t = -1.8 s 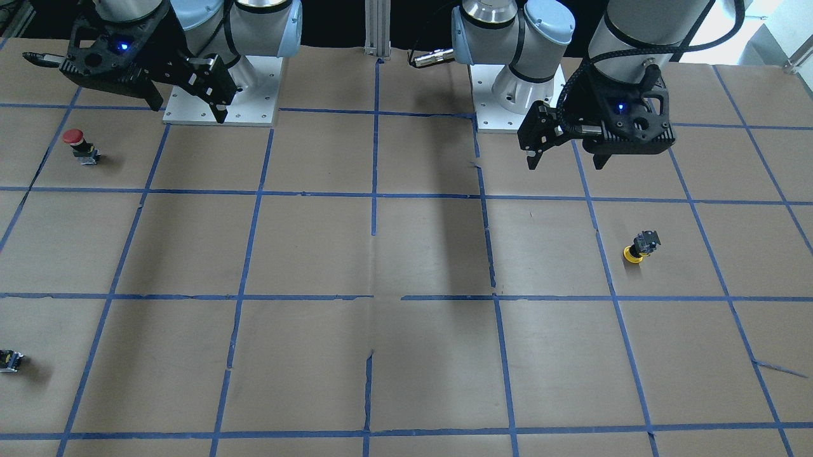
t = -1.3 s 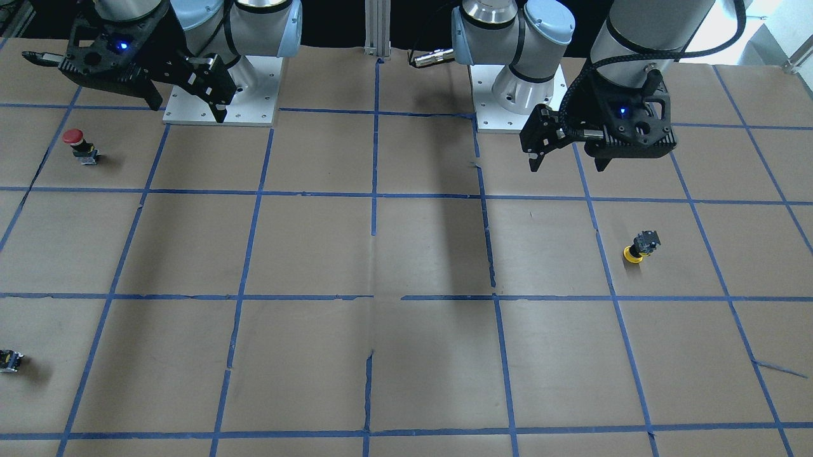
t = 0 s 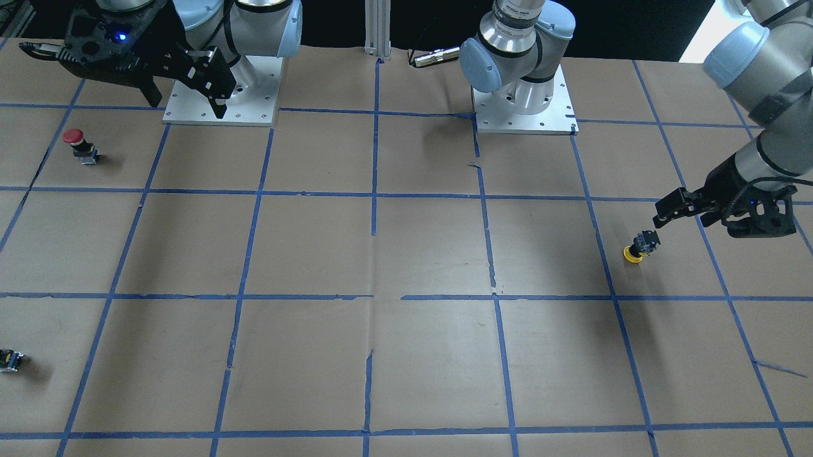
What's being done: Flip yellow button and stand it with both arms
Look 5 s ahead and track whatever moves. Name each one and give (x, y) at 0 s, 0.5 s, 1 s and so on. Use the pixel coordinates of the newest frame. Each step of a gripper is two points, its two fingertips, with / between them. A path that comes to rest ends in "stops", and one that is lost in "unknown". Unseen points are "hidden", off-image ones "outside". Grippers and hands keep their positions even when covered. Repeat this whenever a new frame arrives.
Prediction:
yellow push button: (642, 246) (642, 246) (642, 246) (642, 246) (642, 246) (613, 240) (557, 227) (500, 214) (447, 185) (395, 149) (384, 152)
robot's left gripper: (699, 222)/(655, 223) (672, 234)/(633, 236) (665, 245)/(629, 247) (656, 244)/(631, 246) (652, 241)/(628, 243) (648, 241)/(635, 241) (619, 228)/(608, 231) (527, 209)/(520, 216) (443, 173)/(440, 185) (407, 132)/(407, 147) (393, 125)/(394, 139)
robot's right gripper: (220, 116)/(161, 105) (220, 116)/(160, 105) (219, 116)/(160, 105) (219, 116)/(160, 105) (219, 116)/(160, 105) (219, 116)/(160, 104) (220, 121)/(168, 103) (242, 138)/(210, 109) (262, 168)/(249, 130) (284, 181)/(282, 134) (299, 170)/(302, 120)

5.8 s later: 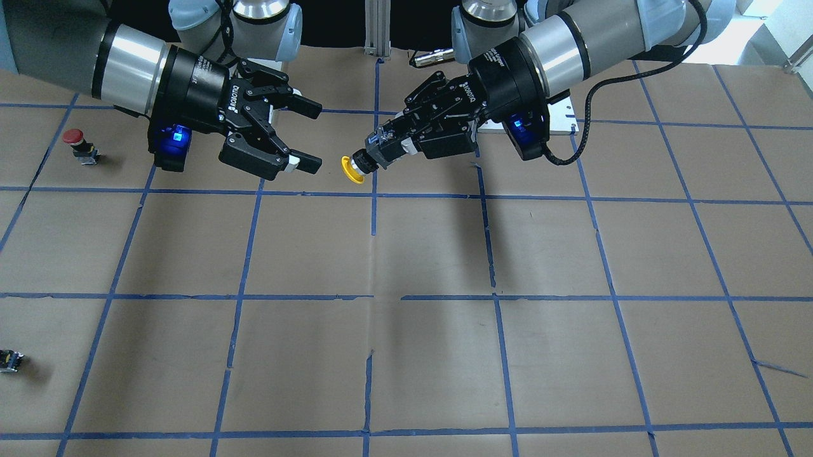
yellow push button: (368, 157) (382, 167) (396, 177) (397, 177) (395, 175) (393, 166) (394, 146) (396, 135) (398, 127) (401, 119) (402, 114)
robot's left gripper: (379, 140)/(382, 155) (384, 155)/(388, 173) (407, 167)/(412, 186) (404, 163)/(409, 183) (403, 166)/(408, 186) (400, 153)/(404, 174) (402, 132)/(405, 154) (406, 117)/(409, 139) (409, 107)/(412, 129) (409, 105)/(412, 127) (411, 100)/(414, 122)
robot's right gripper: (319, 165)/(320, 114) (340, 173)/(338, 123) (343, 182)/(340, 132) (345, 199)/(341, 149) (359, 205)/(353, 156) (373, 214)/(364, 165) (368, 214)/(361, 162) (361, 200)/(356, 147) (355, 185)/(353, 133) (353, 166)/(353, 113) (363, 144)/(363, 91)

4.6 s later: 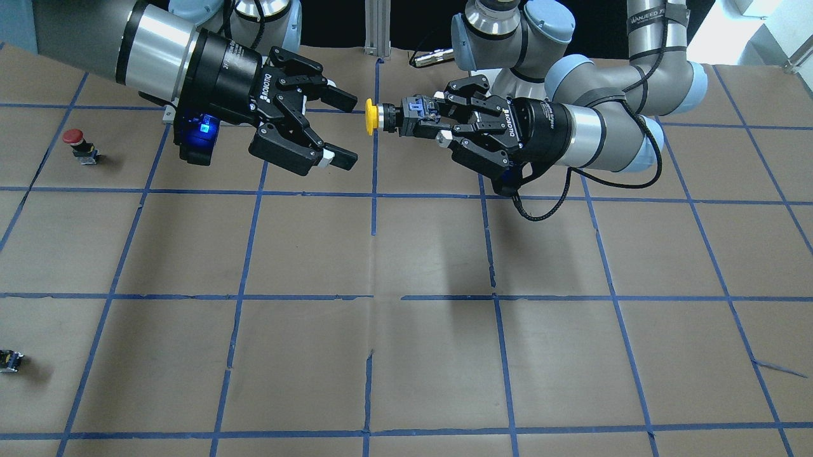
yellow push button: (401, 117) (402, 113) (402, 110) (403, 106) (403, 104) (398, 107) (369, 130) (307, 178) (226, 205) (159, 222) (94, 238)
robot's left gripper: (410, 103)/(413, 125) (411, 100)/(414, 122) (410, 97)/(414, 119) (410, 94)/(414, 116) (410, 94)/(413, 115) (411, 88)/(417, 126) (410, 83)/(419, 132) (362, 105)/(365, 143) (315, 116)/(309, 144) (328, 134)/(310, 153) (396, 144)/(364, 157)
robot's right gripper: (354, 160)/(354, 107) (365, 142)/(365, 89) (372, 139)/(371, 86) (377, 136)/(376, 92) (382, 123)/(382, 99) (382, 120)/(382, 96) (345, 140)/(348, 117) (287, 188)/(285, 171) (216, 212)/(203, 199) (127, 226)/(117, 208) (79, 247)/(74, 227)

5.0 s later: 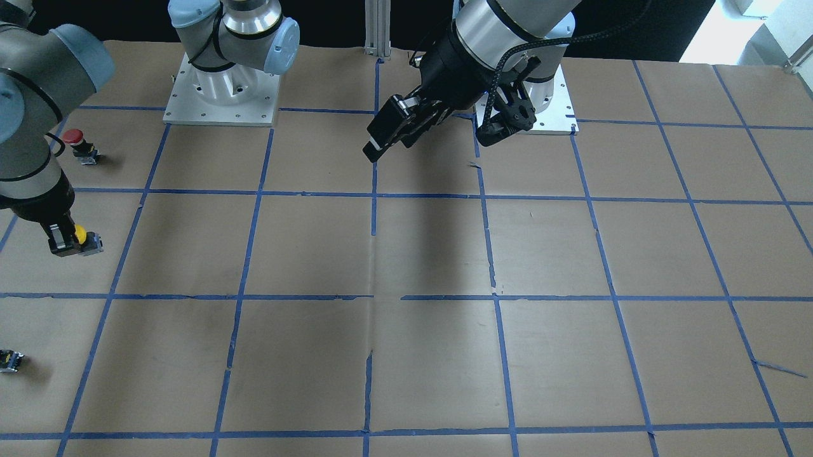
yellow push button: (88, 240) (74, 245) (61, 251) (48, 256) (50, 242) stops
robot's left gripper: (403, 144)/(371, 158) (485, 153)/(441, 160) (555, 160)/(493, 158) (564, 158)/(502, 156) stops
robot's right gripper: (74, 249)/(69, 230) (44, 256)/(42, 237) (34, 264)/(34, 245) (29, 264)/(30, 245) (36, 250)/(37, 231) (34, 243)/(34, 223) (34, 246)/(35, 216) (18, 244)/(13, 206) outside (77, 223)/(35, 187) (189, 175)/(135, 157)

